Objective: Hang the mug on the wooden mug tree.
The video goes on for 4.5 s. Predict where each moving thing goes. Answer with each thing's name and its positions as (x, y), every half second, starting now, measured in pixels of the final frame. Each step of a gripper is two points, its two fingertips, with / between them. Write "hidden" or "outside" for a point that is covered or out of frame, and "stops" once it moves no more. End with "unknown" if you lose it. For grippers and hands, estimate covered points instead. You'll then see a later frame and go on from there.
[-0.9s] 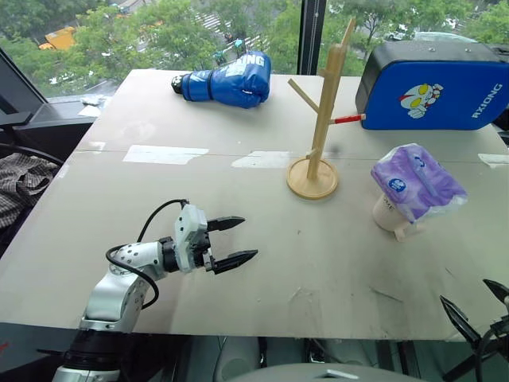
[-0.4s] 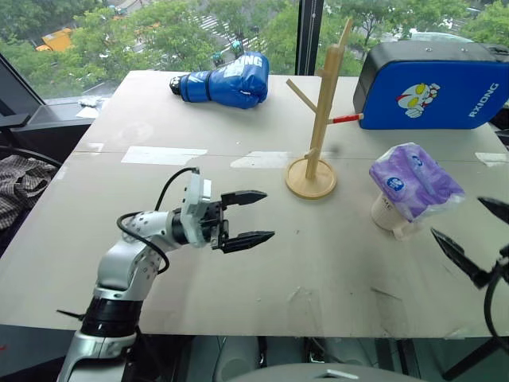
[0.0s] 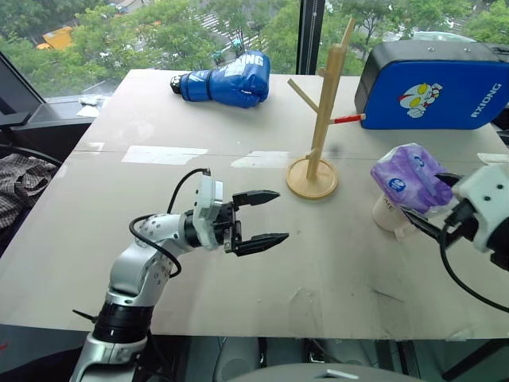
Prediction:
purple tissue pack: (418, 182) (448, 153) (472, 186) (486, 219) stops
pale pink mug: (403, 207) (403, 207) (403, 207) (403, 207) (403, 207) (406, 203) (402, 180) (382, 153) (346, 145) (332, 153)
left gripper: (280, 194)/(289, 235) (277, 196)/(288, 236) (276, 197)/(288, 237) (277, 198)/(286, 238) (276, 202)/(282, 244) (275, 201)/(282, 241) (268, 191)/(279, 230) (256, 187)/(271, 225) (243, 181)/(263, 218) (226, 177)/(249, 213)
right gripper: (400, 208)/(435, 175) (435, 173)/(448, 162) (461, 186)/(469, 184) (438, 221)/(471, 209) (395, 223)/(417, 222) (421, 222)/(433, 217) (423, 183)/(432, 179) (404, 144)/(409, 139) (362, 126)/(364, 120) (342, 136)/(340, 119)

